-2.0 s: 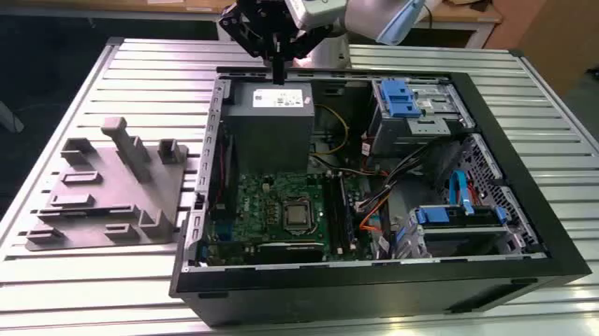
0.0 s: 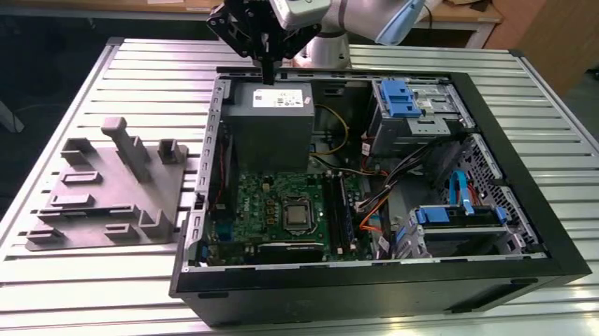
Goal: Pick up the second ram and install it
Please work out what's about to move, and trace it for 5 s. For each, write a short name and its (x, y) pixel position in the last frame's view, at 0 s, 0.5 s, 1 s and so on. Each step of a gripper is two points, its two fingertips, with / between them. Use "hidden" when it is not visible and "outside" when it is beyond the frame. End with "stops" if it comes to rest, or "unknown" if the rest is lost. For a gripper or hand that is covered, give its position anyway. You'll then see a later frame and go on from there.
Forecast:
gripper: (274, 89)/(273, 89) (267, 89)/(267, 89) (256, 90)/(256, 90) (244, 90)/(244, 90) (232, 91)/(232, 91) (222, 91)/(222, 91) (215, 92)/(215, 92) (206, 92)/(206, 92) (195, 93)/(195, 93) (183, 94)/(183, 94) (171, 95)/(171, 95)

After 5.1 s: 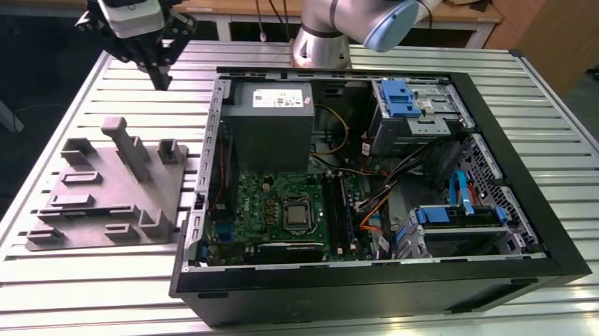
gripper: (169, 95)/(168, 95) (157, 96)/(157, 96) (150, 96)/(150, 96) (143, 96)/(143, 96) (137, 97)/(137, 97) (131, 99)/(131, 99) (127, 101)/(126, 101) (121, 105)/(121, 105) (116, 110)/(116, 110) (112, 115)/(112, 115) (107, 120)/(107, 120)

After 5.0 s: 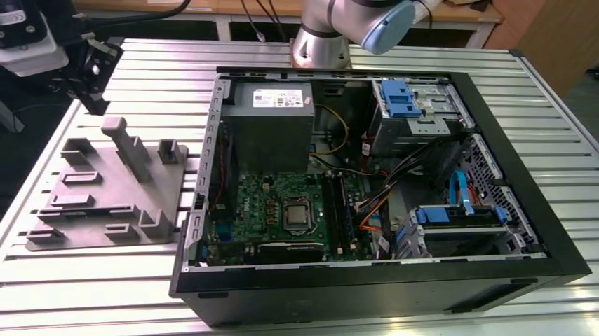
gripper: (107, 120)/(107, 120) (103, 125)/(103, 125) (99, 130)/(99, 130) (97, 133)/(97, 133) (95, 137)/(95, 137) (93, 142)/(92, 142) (87, 147)/(87, 147) (81, 155)/(81, 155) (78, 160)/(78, 160) (77, 166)/(77, 166) (76, 171)/(76, 171)

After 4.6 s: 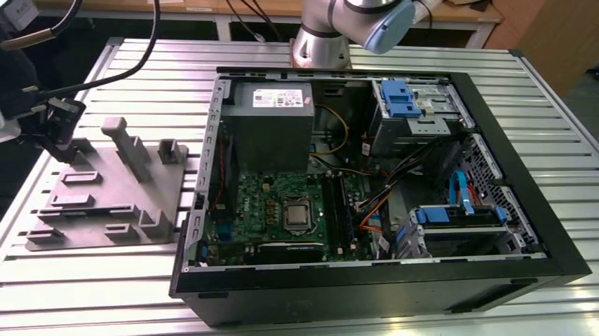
gripper: (77, 167)/(77, 167) (75, 172)/(75, 172) (75, 178)/(74, 178) (74, 183)/(74, 183) (74, 187)/(73, 187) stops

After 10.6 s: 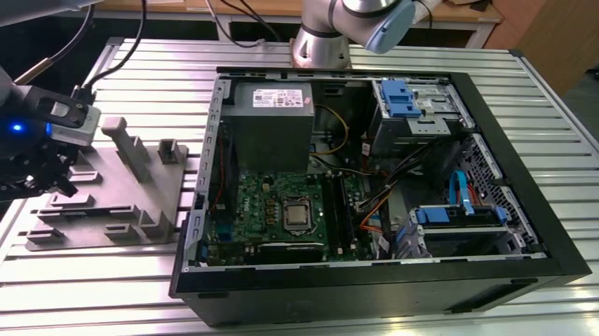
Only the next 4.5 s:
gripper: (78, 200)/(78, 200) (79, 202)/(79, 202) (80, 204)/(80, 204) (81, 206)/(81, 206) (83, 208)/(83, 208) (83, 208)/(83, 208) stops

